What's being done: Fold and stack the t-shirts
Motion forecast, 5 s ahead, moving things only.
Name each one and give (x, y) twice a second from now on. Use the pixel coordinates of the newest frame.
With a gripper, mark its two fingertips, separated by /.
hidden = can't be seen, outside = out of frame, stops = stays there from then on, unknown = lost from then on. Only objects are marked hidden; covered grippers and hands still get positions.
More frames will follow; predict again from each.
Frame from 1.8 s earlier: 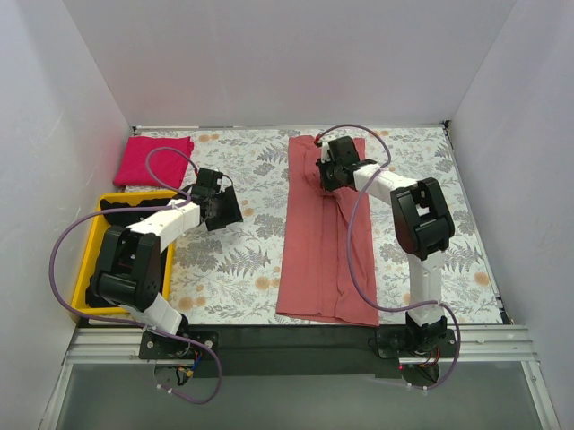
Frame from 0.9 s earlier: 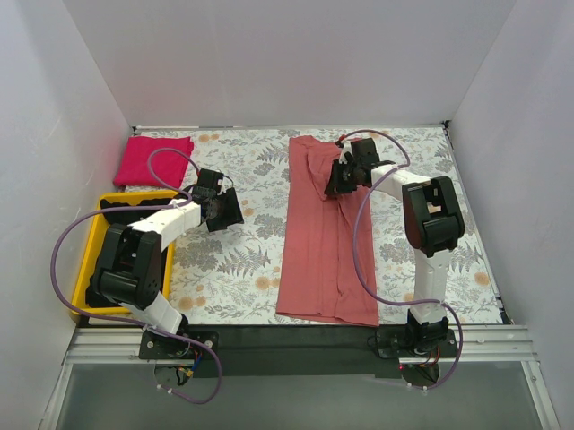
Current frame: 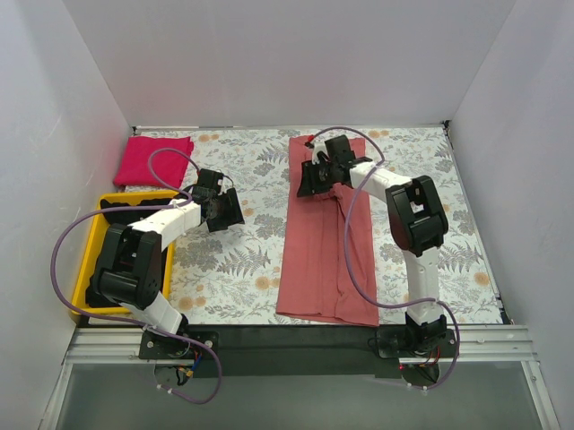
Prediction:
robot's left gripper: (227, 227)/(243, 222) (228, 227)/(244, 222) (228, 229)/(244, 224) (228, 229)/(244, 224) (228, 229)/(244, 224) (228, 229)/(244, 224) (228, 229)/(244, 224) (256, 238)/(271, 234) (266, 248)/(281, 245) (262, 252)/(277, 249) (262, 252)/(277, 249)
robot's right gripper: (298, 194)/(305, 193) (325, 157)/(334, 160) (315, 157)/(323, 161) (308, 158)/(315, 161) (295, 164)/(302, 166) (273, 171)/(281, 171) (296, 163)/(303, 162) (332, 194)/(339, 194) (335, 235)/(341, 234) stops

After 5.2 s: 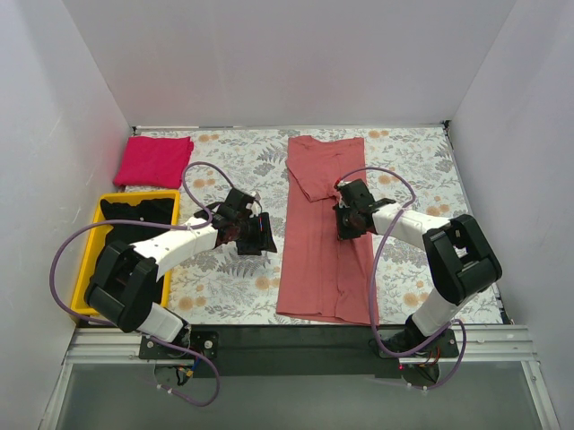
robot's left gripper: (262, 253)/(277, 250) (262, 253)/(277, 250) (261, 254)/(276, 251) (261, 254)/(276, 251) (261, 254)/(276, 251) (262, 257)/(277, 254) (264, 260)/(279, 257) (264, 262)/(279, 259) (264, 262)/(279, 260) (265, 262)/(280, 259) (294, 210)/(307, 208)
robot's right gripper: (339, 237)/(339, 237) (337, 238)/(337, 238) (333, 238)/(333, 238) (329, 241)/(329, 241) (322, 245)/(326, 244) (335, 271)/(340, 269) (330, 283)/(336, 281) (331, 286)/(331, 286) (328, 286)/(328, 286) (319, 291)/(323, 289) (343, 218)/(352, 218)

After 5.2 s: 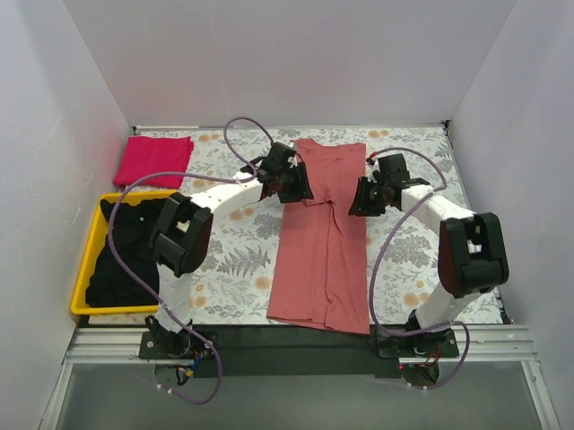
salmon red t-shirt: (323, 238) (327, 220) (321, 207) (317, 204) (317, 204) (317, 204) (317, 204) (317, 204) (314, 213) (311, 225) (306, 213)
robot's left gripper: (301, 200)/(312, 197) (301, 185)/(311, 182) (288, 171)/(304, 166) (276, 218)/(303, 216) (259, 271)/(282, 268) (260, 275)/(283, 271) (265, 274)/(284, 272) (265, 270)/(279, 268) (273, 274)/(275, 273) (266, 311)/(268, 311) (263, 238)/(265, 237)
robot's right gripper: (349, 213)/(355, 214) (344, 190)/(349, 191) (350, 181)/(359, 183) (353, 234)/(368, 235) (355, 271)/(367, 271) (356, 276)/(365, 277) (361, 277)/(361, 277) (361, 278)/(361, 278) (360, 280)/(360, 280) (367, 304)/(367, 304) (353, 243)/(353, 243)

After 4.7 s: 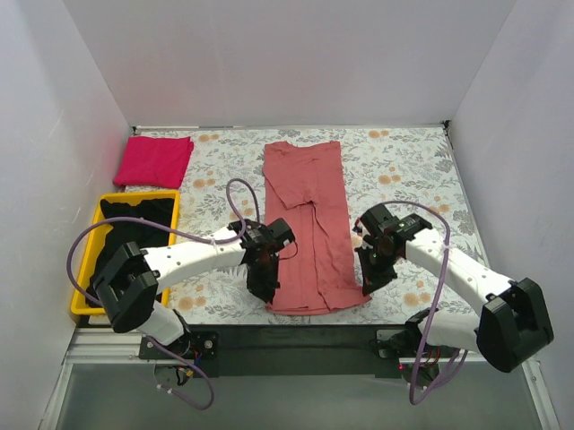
salmon red t-shirt: (309, 229) (304, 205) (305, 198) (305, 196) (305, 195) (305, 195) (298, 206) (292, 215) stops
robot's left gripper: (269, 301)/(271, 301) (261, 229)/(263, 229) (263, 201)/(265, 201) (266, 202)/(268, 202) (255, 196)/(275, 194) (278, 239)/(282, 238) (278, 245)/(282, 245) (266, 266)/(274, 266) (258, 212)/(262, 210) (251, 212)/(259, 207) (268, 241)/(275, 239)
robot's right gripper: (365, 293)/(365, 293) (348, 227)/(348, 227) (350, 208)/(350, 208) (349, 204)/(349, 204) (345, 196)/(353, 195) (316, 219)/(316, 219) (309, 208)/(310, 208) (306, 176)/(310, 174) (320, 195)/(323, 195) (328, 199)/(330, 200) (310, 241)/(312, 241)

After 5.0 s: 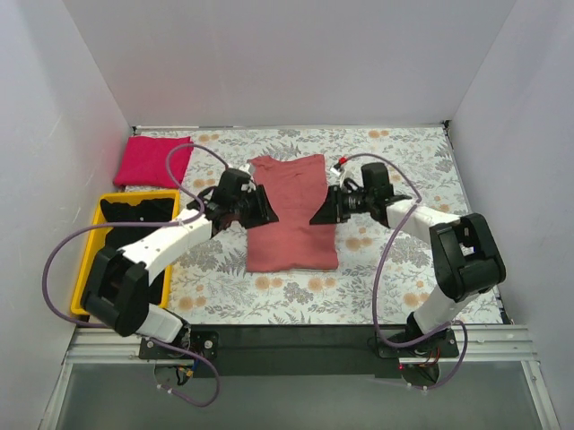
salmon red t-shirt: (291, 214) (291, 218) (291, 219) (291, 219) (291, 219) (291, 219) (291, 219) (291, 219) (291, 219) (291, 219) (292, 239)
robot's left gripper: (268, 222)/(277, 219) (254, 269)/(256, 268) (243, 260)/(252, 256) (232, 265)/(249, 258) (234, 274)/(259, 267) (235, 274)/(257, 267) (235, 275)/(258, 269) (236, 276)/(259, 270) (247, 273)/(261, 271) (250, 276)/(263, 275) (259, 283)/(262, 283)
robot's right gripper: (310, 222)/(312, 221) (327, 265)/(329, 265) (297, 258)/(299, 257) (302, 262)/(305, 261) (334, 264)/(351, 261) (331, 274)/(346, 271) (333, 276)/(345, 273) (339, 276)/(339, 276) stops

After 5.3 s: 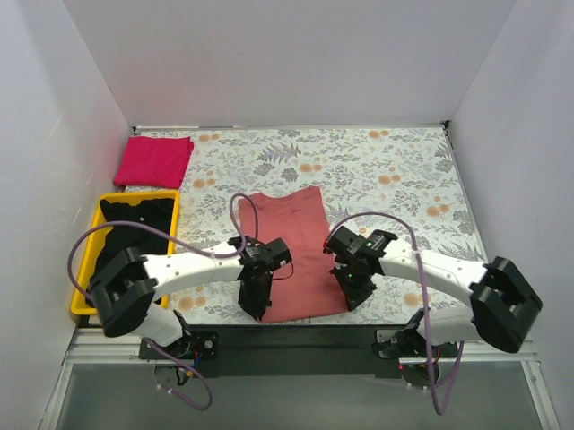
salmon red t-shirt: (293, 256) (295, 255) (288, 245) (284, 242) (284, 242) (284, 242) (284, 242) (282, 239) (282, 239) (283, 236) (286, 228)
robot's left gripper: (257, 318)/(260, 318) (256, 293)/(259, 293) (248, 248)/(251, 246) (241, 235)/(244, 234) (238, 237)/(240, 236) (223, 235)/(241, 225) (250, 235)/(255, 233) (238, 228)/(242, 225) (238, 211)/(247, 204) (241, 226)/(246, 221) (244, 211)/(252, 202)
robot's right gripper: (350, 308)/(350, 308) (351, 269)/(351, 269) (325, 218)/(325, 218) (316, 205)/(316, 205) (312, 209)/(312, 209) (311, 209)/(316, 207) (296, 217)/(303, 213) (299, 203)/(304, 202) (289, 192)/(293, 192) (286, 205)/(290, 206) (307, 191)/(310, 194)

